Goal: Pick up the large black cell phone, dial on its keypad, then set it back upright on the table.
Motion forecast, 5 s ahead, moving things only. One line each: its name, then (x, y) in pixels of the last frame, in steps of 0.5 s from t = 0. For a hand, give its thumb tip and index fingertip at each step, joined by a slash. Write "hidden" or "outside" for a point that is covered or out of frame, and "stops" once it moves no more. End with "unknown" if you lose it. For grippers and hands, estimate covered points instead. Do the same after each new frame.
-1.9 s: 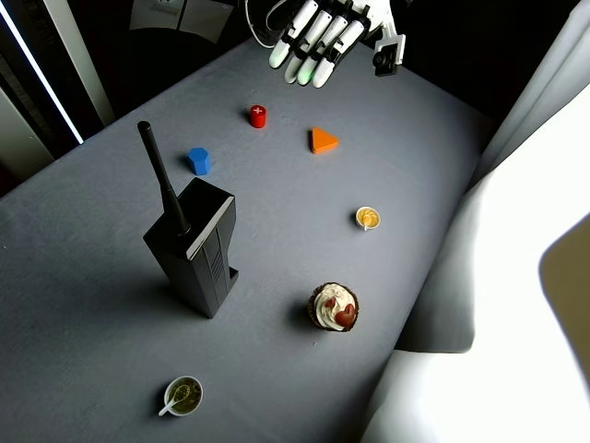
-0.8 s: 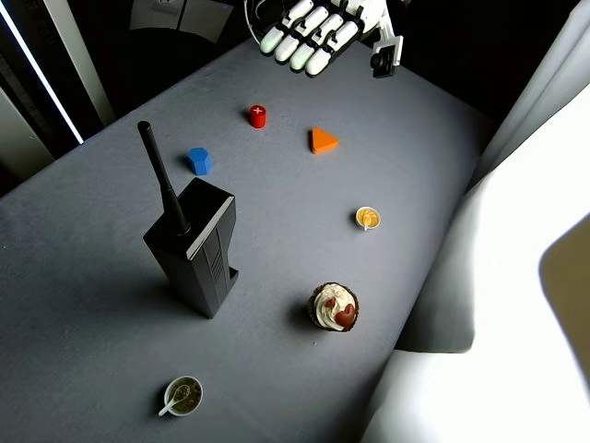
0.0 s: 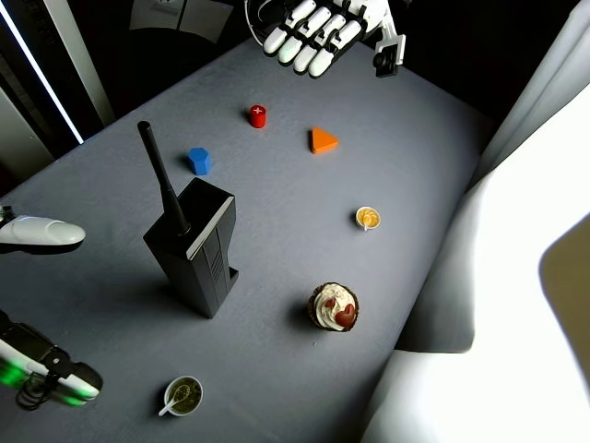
left robot hand: (83, 236)/(100, 385) (105, 198)/(153, 342) (106, 200)/(170, 336) (107, 199)/(182, 333) (115, 209)/(195, 341) (118, 226)/(197, 362) (130, 219)/(213, 348) (142, 212)/(228, 333) (154, 207)/(240, 320) (167, 205)/(249, 308) (179, 204)/(263, 292)

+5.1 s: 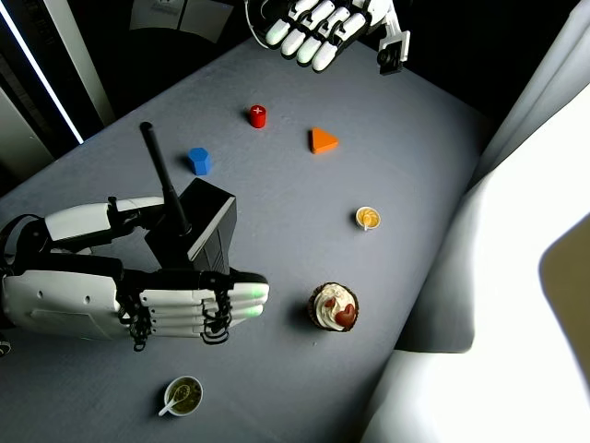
large black cell phone: (194, 242) (193, 231) (192, 218) (190, 202) (201, 179) (208, 171) (215, 174) (222, 177) stops
left robot hand: (181, 204)/(267, 287) (185, 189)/(248, 232) (184, 172)/(242, 196) (180, 152)/(245, 174) (183, 119)/(262, 138) (189, 107)/(270, 128) (200, 111)/(279, 132) (211, 114)/(289, 136) (213, 111)/(291, 132) (216, 107)/(294, 127) (209, 106)/(289, 129)
right robot hand: (298, 28)/(271, 46) (298, 28)/(272, 47) (307, 32)/(284, 52) (321, 39)/(303, 59) (307, 77)/(270, 112) (312, 107)/(264, 145) (302, 131)/(260, 168) (293, 154)/(255, 192) (302, 143)/(270, 184) (311, 132)/(285, 176) (279, 150)/(246, 191)

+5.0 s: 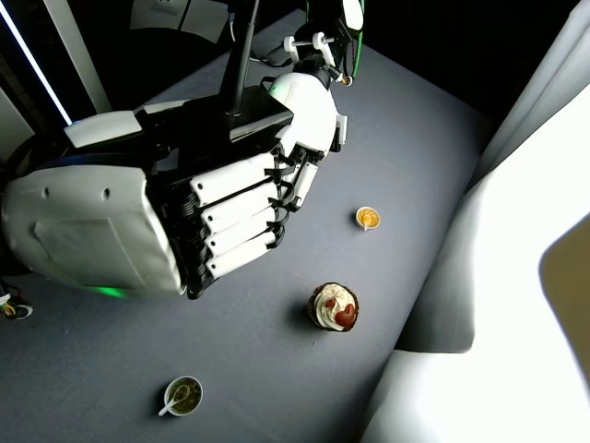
large black cell phone: (224, 174) (219, 177) (213, 196) (207, 214) (203, 228) (208, 226) (208, 223) (208, 224) (206, 223) stops
left robot hand: (209, 106)/(289, 129) (205, 113)/(284, 135) (199, 139)/(272, 162) (193, 166)/(259, 190) (192, 183)/(252, 208) (199, 184)/(257, 207) (199, 181)/(256, 203) (200, 183)/(254, 204) (196, 181)/(250, 202) (192, 180)/(245, 201) (191, 178)/(260, 205)
right robot hand: (279, 150)/(246, 191) (302, 124)/(276, 174) (305, 100)/(297, 141) (307, 75)/(318, 108) (320, 97)/(336, 141) (306, 69)/(336, 171) (302, 66)/(332, 170) (312, 66)/(340, 173) stops

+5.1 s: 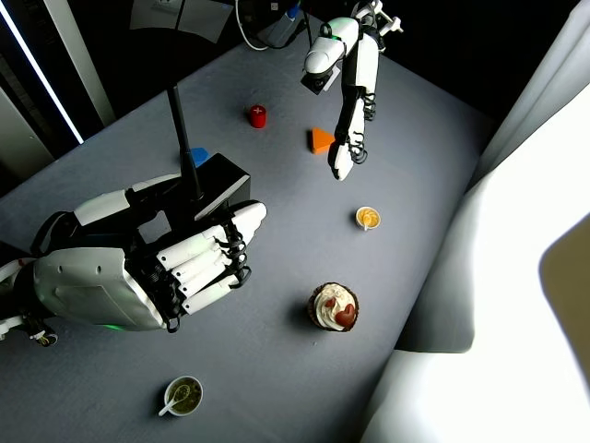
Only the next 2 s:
left robot hand: (191, 178)/(264, 207) (185, 169)/(266, 213) (156, 144)/(266, 226) (97, 129)/(229, 257) (33, 143)/(153, 293)

